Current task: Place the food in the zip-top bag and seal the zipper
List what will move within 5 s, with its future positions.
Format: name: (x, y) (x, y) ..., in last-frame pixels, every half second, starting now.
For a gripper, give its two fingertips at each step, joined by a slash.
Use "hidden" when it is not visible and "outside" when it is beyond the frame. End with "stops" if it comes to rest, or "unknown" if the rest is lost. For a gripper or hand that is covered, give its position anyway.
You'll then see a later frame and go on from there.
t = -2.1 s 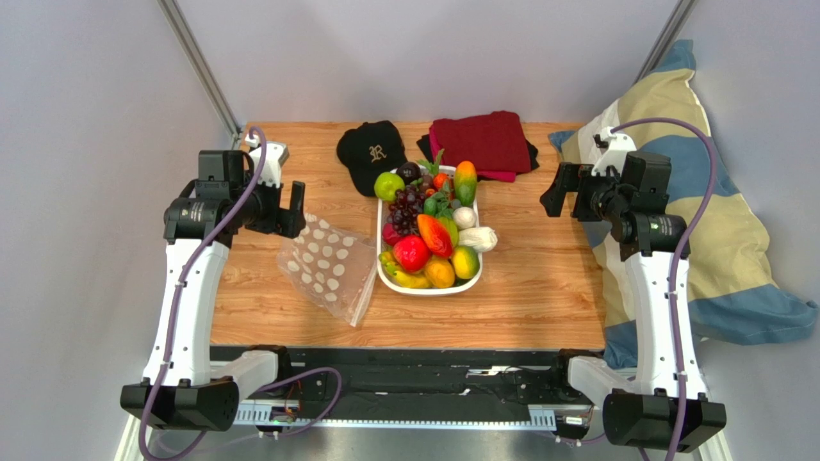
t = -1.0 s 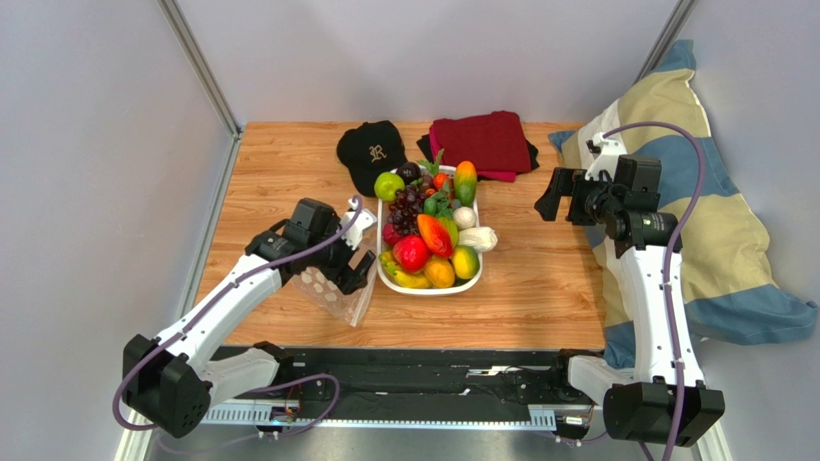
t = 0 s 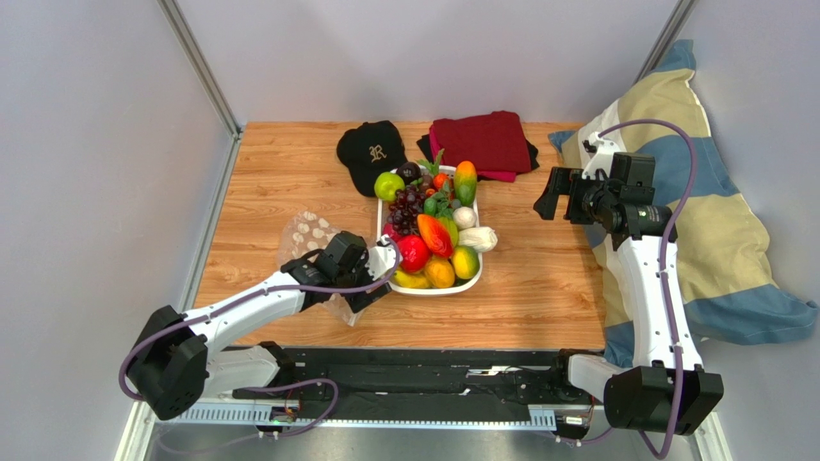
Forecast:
clear polka-dot zip-top bag: (327, 262) (325, 251) (326, 238) (340, 239) (322, 255) (322, 253) (322, 251) (328, 254) (352, 261) (350, 267) (341, 274)
red-orange mango: (434, 236) (434, 236) (434, 236) (434, 236) (434, 236) (434, 237) (434, 238) (430, 217) (384, 189) (351, 219) (361, 249)
robot's left gripper: (353, 267)/(369, 296) (351, 270)/(351, 270) (325, 227)/(325, 227) (325, 232)/(325, 232) (320, 251)/(320, 251) (325, 244)/(325, 244) (327, 243)/(327, 243) (333, 244)/(333, 244) (353, 242)/(353, 242) (353, 239)/(353, 239) (347, 235)/(347, 235)
robot's right gripper: (537, 206)/(574, 208) (537, 206)/(575, 206) (521, 180)/(558, 169) (460, 195)/(491, 169) (430, 220)/(456, 197) (420, 238)/(444, 221) (423, 238)/(438, 228) (423, 211)/(438, 201) (367, 185)/(381, 175) (341, 215)/(355, 208) (353, 245)/(370, 235)

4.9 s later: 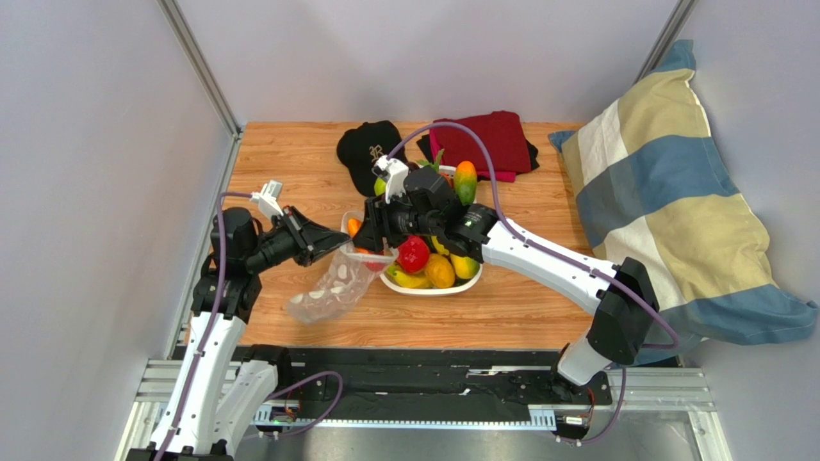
clear polka-dot zip-top bag: (341, 274) (341, 273) (350, 265) (353, 264) (376, 272) (366, 257) (349, 252) (330, 265) stops
red-orange mango: (365, 245) (333, 281) (353, 265) (357, 263) (366, 272) (367, 261) (358, 259) (333, 261) stops
robot's left gripper: (348, 235)/(348, 235) (349, 247)/(349, 247) (348, 244)/(348, 244) (348, 244)/(348, 244) (327, 244)/(339, 243) (318, 252)/(342, 253) (327, 243)/(330, 243) (321, 247)/(321, 247) (326, 248)/(326, 248) stops
robot's right gripper: (353, 241)/(368, 233) (357, 255)/(380, 236) (372, 236)/(396, 219) (386, 238)/(406, 226) (389, 236)/(389, 236) (369, 231)/(369, 231) (356, 226)/(356, 226) (375, 223)/(401, 209) (400, 256)/(428, 236) (396, 262)/(425, 243) (402, 256)/(424, 242)

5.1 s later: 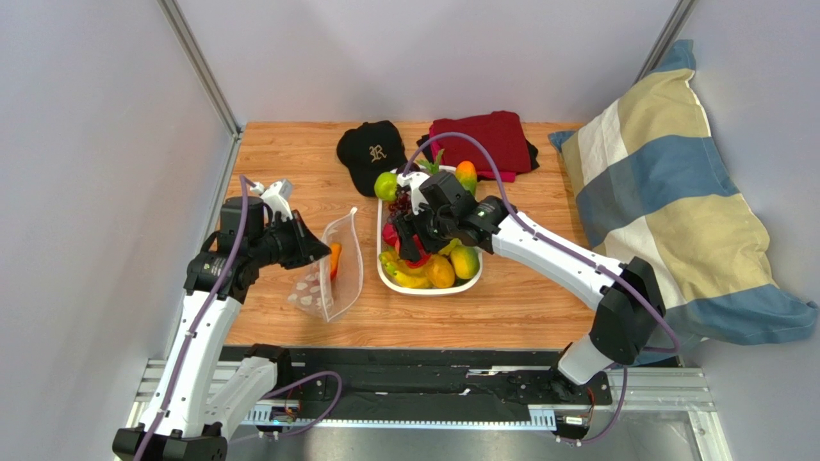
clear polka-dot zip-top bag: (331, 269) (339, 272) (350, 276) (351, 275) (357, 265) stops
red-orange mango: (333, 261) (345, 266) (356, 271) (351, 274) (362, 264) stops
red apple: (413, 250) (388, 238) (355, 242) (367, 267) (362, 287) stops
yellow-green mango: (465, 262) (465, 262) (465, 262) (465, 262) (465, 262) (465, 262) (465, 262) (465, 262) (465, 262) (465, 257) (402, 227)
robot's left gripper: (329, 249)/(329, 249) (338, 246)/(338, 246) stops
robot's right gripper: (403, 255)/(425, 240) (387, 227)/(408, 212) (352, 246)/(371, 234) (358, 262)/(384, 240) (403, 237)/(430, 212) (470, 222)/(504, 207) (468, 249)/(495, 235) (461, 266)/(486, 252) (454, 267)/(479, 256) (456, 262)/(476, 253) (405, 235)/(420, 220)

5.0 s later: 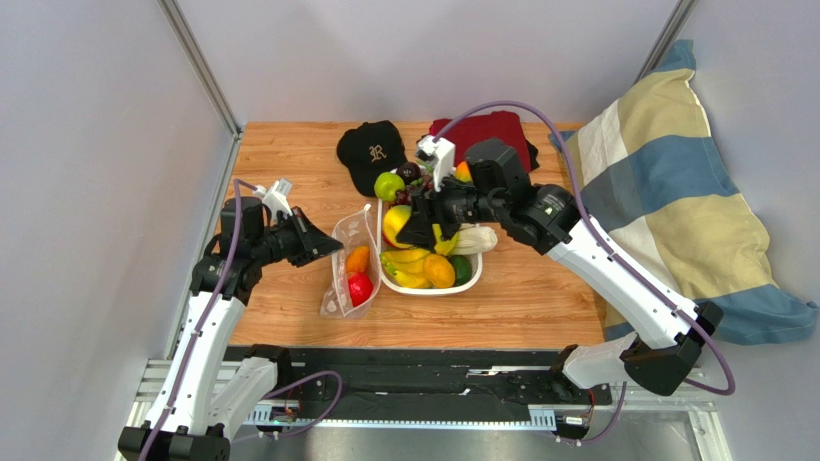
red-orange mango: (357, 262) (355, 261) (351, 257) (351, 257) (351, 257) (351, 257) (351, 257) (349, 258) (340, 260) (338, 261) (337, 266)
red apple: (357, 287) (352, 289) (340, 293) (340, 293) (340, 293) (340, 293) (340, 293) (337, 294) (326, 297) stops
yellow-green mango: (401, 227) (359, 261) (357, 288) (357, 288) (357, 288) (357, 288) (357, 288) (356, 289) (351, 291) stops
bunch of purple grapes: (407, 210) hidden (407, 210) (407, 210) (408, 211) (413, 210) (401, 208) (352, 245) (367, 247) (364, 247) (361, 261)
robot's right gripper: (398, 237)/(412, 221) (353, 264)/(371, 244) (388, 199)/(416, 178) (400, 207)/(425, 189) (411, 202)/(415, 199) (419, 198)/(420, 197) (407, 179)/(408, 179) (354, 221)/(355, 220) (362, 229)/(363, 228) (353, 228)/(354, 228) (355, 244)/(357, 244)

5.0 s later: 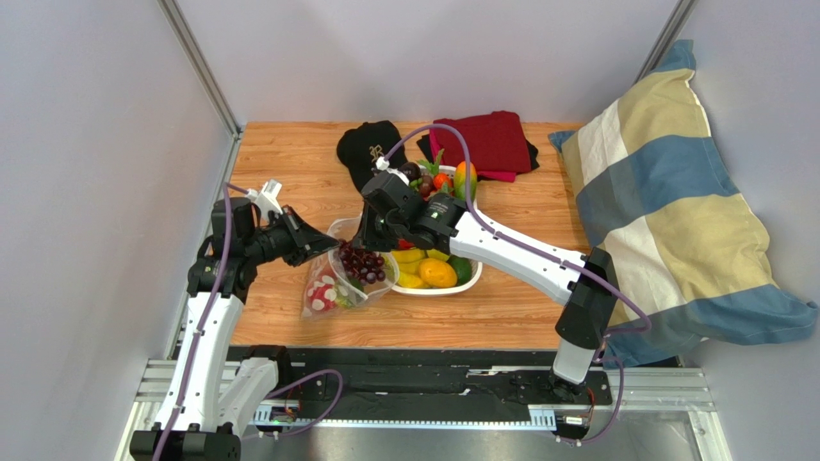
bunch of purple grapes: (361, 262) (360, 274) (358, 279) (357, 279) (357, 279) (357, 279) (358, 279) (358, 280) (355, 274) stops
orange-yellow fruit: (438, 273) (438, 273) (438, 273) (438, 273) (437, 273) (432, 266) (402, 233) (365, 267) (364, 295) stops
yellow starfruit: (439, 241) (439, 241) (439, 241) (439, 241) hidden hidden (437, 261) stops
long green cucumber: hidden (429, 236) hidden hidden hidden hidden (425, 257) stops
robot's right gripper: (354, 244)/(357, 245) (360, 234)/(388, 226) (427, 230)/(453, 216) (428, 272)/(449, 251) (425, 285)/(443, 263) (431, 281)/(442, 266) (395, 236)/(408, 220) (361, 269)/(373, 254) (395, 248)/(417, 225) (438, 257)/(468, 242) (428, 265)/(459, 253)

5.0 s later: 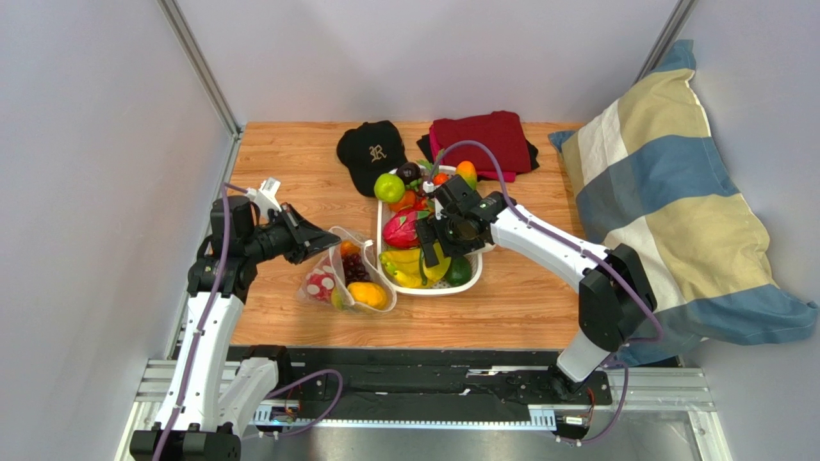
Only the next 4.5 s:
yellow starfruit: (434, 262) (433, 262) (431, 255) (423, 237) (368, 260) (359, 264) (358, 262) (351, 255) stops
robot's right gripper: (428, 265)/(458, 253) (428, 262)/(449, 257) (434, 257)/(444, 255) (421, 232)/(431, 229) (368, 261)/(374, 253) (358, 263)/(366, 256) (350, 256)/(368, 244) (382, 257)/(407, 234) (379, 284)/(390, 273) (373, 271)/(374, 271)

